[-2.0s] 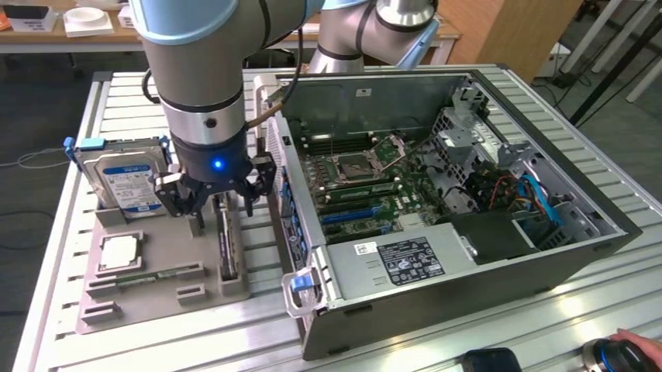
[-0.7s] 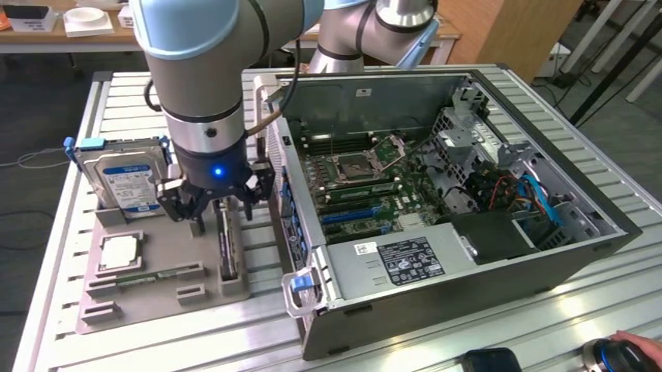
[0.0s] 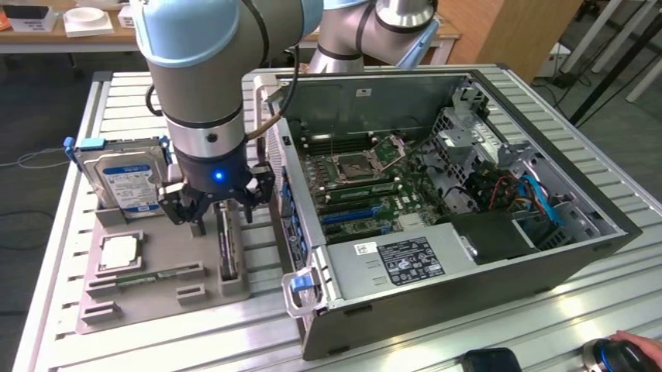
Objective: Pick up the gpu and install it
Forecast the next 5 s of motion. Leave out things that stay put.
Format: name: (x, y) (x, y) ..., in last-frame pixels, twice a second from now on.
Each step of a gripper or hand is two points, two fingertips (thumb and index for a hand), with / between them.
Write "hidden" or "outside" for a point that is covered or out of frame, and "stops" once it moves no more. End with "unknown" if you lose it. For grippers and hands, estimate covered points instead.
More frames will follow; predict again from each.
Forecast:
operator's hand: (631, 370)/(608, 338) (631, 370)/(608, 338) (627, 370)/(605, 338) (621, 370)/(603, 338) (617, 370)/(602, 339) (617, 370)/(602, 339) (616, 370)/(609, 340) (615, 370)/(620, 341) (612, 370)/(614, 339) (607, 370)/(600, 336) (601, 370)/(598, 336)

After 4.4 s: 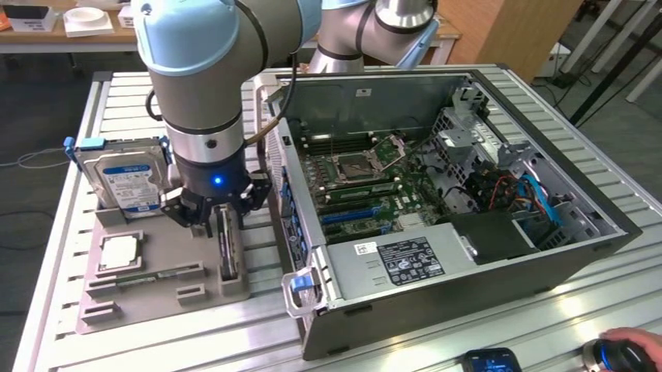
operator's hand: (608, 370)/(600, 336) (602, 370)/(599, 336) (601, 370)/(599, 335) (608, 370)/(604, 333) (611, 370)/(609, 335) (612, 369)/(615, 338) (611, 369)/(612, 337) (608, 369)/(608, 337) (607, 369)/(608, 337) (599, 370)/(597, 335) (607, 370)/(603, 335)

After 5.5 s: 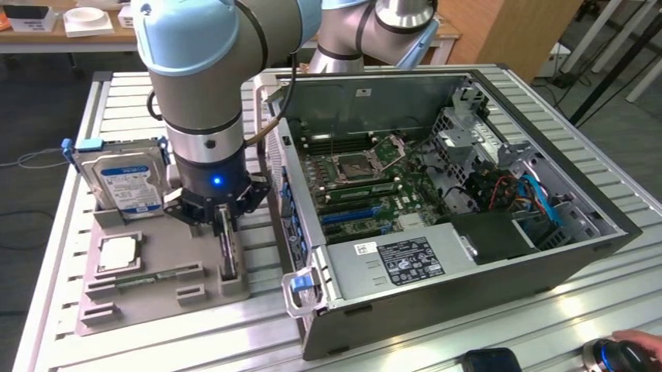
graphics card: (225, 231) (225, 231) (225, 229) (224, 223) (223, 216) (224, 226) stops
gripper: (233, 229)/(218, 233) (233, 229)/(218, 233) (233, 229)/(218, 232) (232, 222)/(217, 226) (231, 214)/(215, 217) (230, 206)/(214, 210) stops

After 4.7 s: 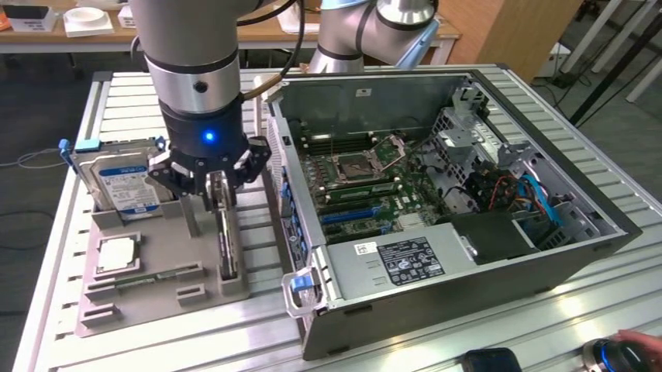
gripper: (229, 204)/(213, 207) (237, 201)/(205, 208) (240, 200)/(201, 208) (240, 201)/(201, 210) (241, 204)/(202, 213) (241, 208)/(203, 217) (242, 213)/(204, 221) (242, 217)/(205, 225) stops

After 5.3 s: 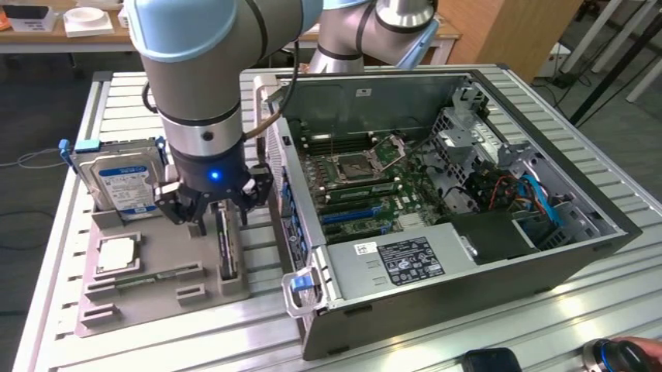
operator's hand: (627, 370)/(610, 339) (627, 370)/(610, 339) (627, 370)/(610, 339) (625, 370)/(609, 339) (622, 370)/(606, 339) (618, 370)/(604, 338) stops

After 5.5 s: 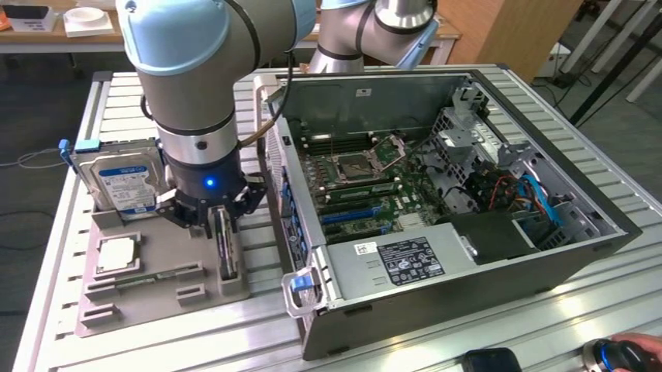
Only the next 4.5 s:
operator's hand: (615, 370)/(609, 338) (611, 370)/(607, 338) (601, 369)/(600, 338) (600, 369)/(600, 338) (601, 369)/(601, 338) (601, 370)/(601, 338) (603, 370)/(600, 338) (617, 370)/(605, 338) (623, 370)/(607, 338) (623, 370)/(607, 338)

